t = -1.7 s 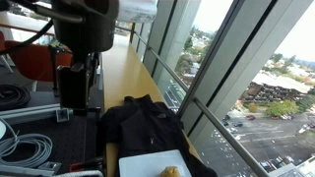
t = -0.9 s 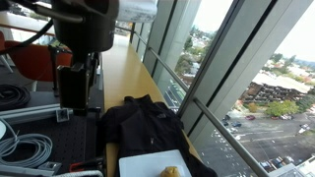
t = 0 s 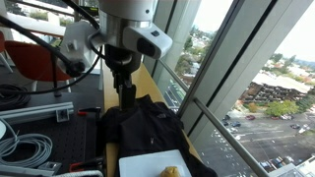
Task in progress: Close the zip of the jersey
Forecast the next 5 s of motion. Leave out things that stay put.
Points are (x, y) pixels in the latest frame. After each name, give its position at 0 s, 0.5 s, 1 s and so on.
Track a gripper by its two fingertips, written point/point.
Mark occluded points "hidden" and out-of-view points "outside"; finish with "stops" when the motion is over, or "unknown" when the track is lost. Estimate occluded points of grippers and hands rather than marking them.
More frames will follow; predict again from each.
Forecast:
gripper: (123, 112)/(117, 90) (149, 125)/(141, 105) (161, 137)/(153, 120) (165, 146)/(157, 129) (164, 142)/(157, 127) (160, 139)/(154, 124) (154, 142)/(149, 128) (154, 143)/(149, 128) (152, 145)/(148, 131) (152, 149)/(151, 144) (155, 151)/(151, 139)

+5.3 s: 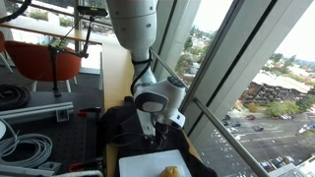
jersey zipper pull: (152, 142) (152, 141) (152, 141) (153, 141) (153, 140) (153, 138) (150, 129) (147, 120) (145, 112) (143, 106) (141, 101)
gripper: (157, 148)/(151, 133) (159, 146)/(152, 131) (157, 147)/(151, 133) (154, 146)/(152, 140) (153, 143)/(153, 142) (153, 140)/(152, 139) (151, 132)/(151, 131) (147, 123)/(146, 122) (142, 113)/(142, 112) (141, 106)/(141, 106) (140, 102)/(139, 101)

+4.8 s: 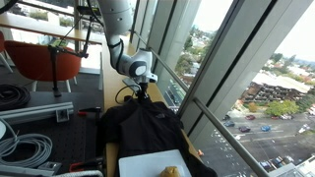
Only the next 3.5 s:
gripper: (141, 104)/(140, 103) (139, 100)/(138, 99) (139, 100)/(138, 100) (141, 97)/(137, 94) (145, 94)/(137, 87) (136, 99)/(130, 89) (129, 105)/(123, 91) (127, 107)/(120, 90)

